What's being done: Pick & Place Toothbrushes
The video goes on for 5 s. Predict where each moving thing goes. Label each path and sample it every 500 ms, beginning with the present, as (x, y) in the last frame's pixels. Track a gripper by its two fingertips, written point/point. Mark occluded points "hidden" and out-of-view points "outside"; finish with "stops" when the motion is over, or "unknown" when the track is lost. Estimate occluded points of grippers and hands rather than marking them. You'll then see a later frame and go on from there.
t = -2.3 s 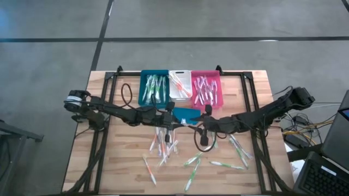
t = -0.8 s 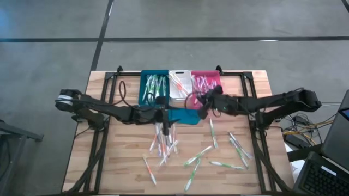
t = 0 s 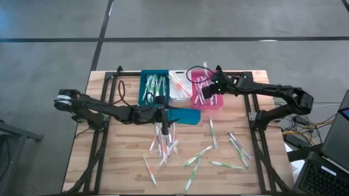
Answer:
pink toothbrush: (207, 77) (207, 84) (206, 89) stops
robot's left gripper: (179, 108)/(180, 118) (179, 108)/(180, 118) (178, 109)/(179, 118) (178, 109)/(179, 118) (178, 109)/(179, 118) (178, 109)/(179, 118) (178, 109)/(179, 118) (178, 109)/(179, 118) (176, 111)/(177, 121) (175, 112)/(176, 121) (171, 114)/(171, 123)
robot's right gripper: (209, 88)/(209, 88) (211, 93)/(211, 93) (211, 98)/(211, 98) (209, 98)/(212, 97) (201, 92)/(206, 89) (197, 86)/(198, 86) (198, 84)/(198, 84) (203, 85)/(203, 85) (203, 83)/(203, 83) (199, 94)/(199, 94) (200, 118)/(200, 118)

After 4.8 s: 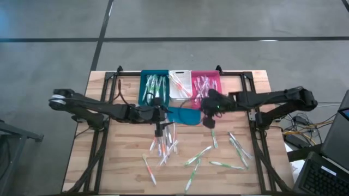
robot's right gripper: (199, 110)/(199, 110) (205, 128)/(205, 127) (214, 133)/(214, 133) (217, 141)/(217, 141) (218, 146)/(218, 146) (215, 146)/(215, 146) (215, 148)/(215, 147) (219, 158)/(219, 158) (222, 163)/(222, 162) (218, 166)/(220, 160) (217, 167)/(219, 161)

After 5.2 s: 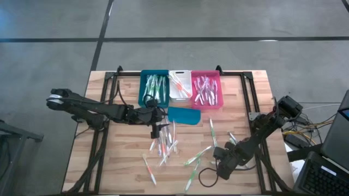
green toothbrush: (227, 166) (227, 165) (227, 165) (219, 161) (205, 143) (197, 130) (196, 128) (196, 128) (196, 129) (193, 126) (179, 109)
robot's left gripper: (168, 115)/(169, 124) (168, 115)/(169, 124) (168, 115)/(169, 124) (168, 115)/(169, 124) (169, 119)/(170, 128) (173, 129)/(173, 136) (180, 135)/(179, 142) (189, 139)/(188, 145) (191, 139)/(190, 143) (191, 140)/(191, 141) (184, 124)/(184, 125)
robot's right gripper: (219, 166)/(221, 161) (220, 164)/(221, 162) (220, 164)/(220, 163) (213, 167)/(213, 166) (198, 148)/(197, 147) (192, 134)/(192, 134) (191, 134)/(191, 134) (190, 135)/(190, 135) (190, 135)/(190, 135) (191, 134)/(190, 135) (196, 135)/(196, 134)

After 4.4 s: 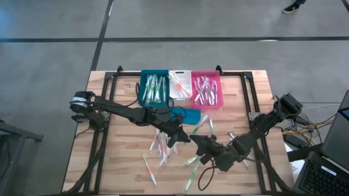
green toothbrush: (196, 130) (182, 112) (168, 94) (156, 75) (152, 73) (156, 80) (158, 86) (158, 88) stops
robot's left gripper: (191, 140)/(190, 141) (187, 131)/(187, 132) (165, 96)/(166, 96) (153, 83)/(154, 83) (150, 82)/(151, 83) (153, 89)/(154, 90) (158, 97)/(159, 97) (156, 96)/(159, 97) (159, 91)/(163, 92) (159, 89)/(163, 91) (161, 105)/(163, 110)
robot's right gripper: (191, 134)/(190, 135) (195, 137)/(193, 137) (197, 125)/(199, 123) (193, 124)/(193, 122) (202, 122)/(202, 121) (209, 119)/(209, 119) stops

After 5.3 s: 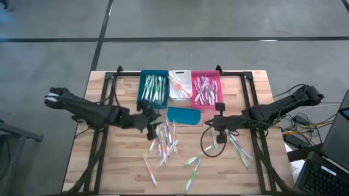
orange toothbrush: (168, 153) (168, 153) (168, 153) (168, 153) (168, 153) (168, 153) (168, 153) (169, 153) (169, 141) (169, 132) (169, 130)
robot's left gripper: (161, 115)/(163, 121) (158, 131)/(159, 137) (163, 146)/(164, 152) (164, 152)/(165, 158) (164, 152)/(166, 157) (164, 154)/(167, 158) (165, 154)/(167, 158) (166, 156)/(167, 157) (166, 143)/(166, 144) (172, 133)/(172, 135) (173, 123)/(173, 124)
robot's right gripper: (205, 123)/(205, 123) (202, 127)/(202, 127) (201, 127)/(201, 126) (201, 126)/(201, 126) (202, 127)/(202, 126) (203, 127)/(203, 126) (203, 127)/(203, 127) (203, 127)/(203, 126) (204, 128)/(204, 128) (202, 130)/(202, 130) (195, 126)/(195, 125)

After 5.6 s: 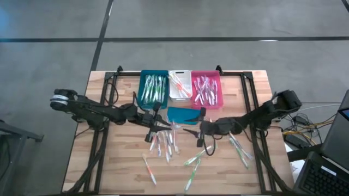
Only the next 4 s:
orange toothbrush: (170, 127) (170, 127) (170, 126) (172, 125) (176, 122) (189, 96) (185, 73) (179, 79) (180, 80)
robot's left gripper: (172, 126)/(172, 128) (172, 126)/(172, 128) (171, 124)/(171, 126) (173, 123)/(173, 125) (174, 118)/(173, 125) (165, 99)/(168, 107) (165, 101)/(167, 109) stops
robot's right gripper: (183, 128)/(184, 121) (171, 130)/(172, 120) (169, 127)/(170, 120) (168, 124)/(168, 122) (169, 123)/(170, 121) (189, 103)/(190, 102) (189, 86)/(190, 85) stops

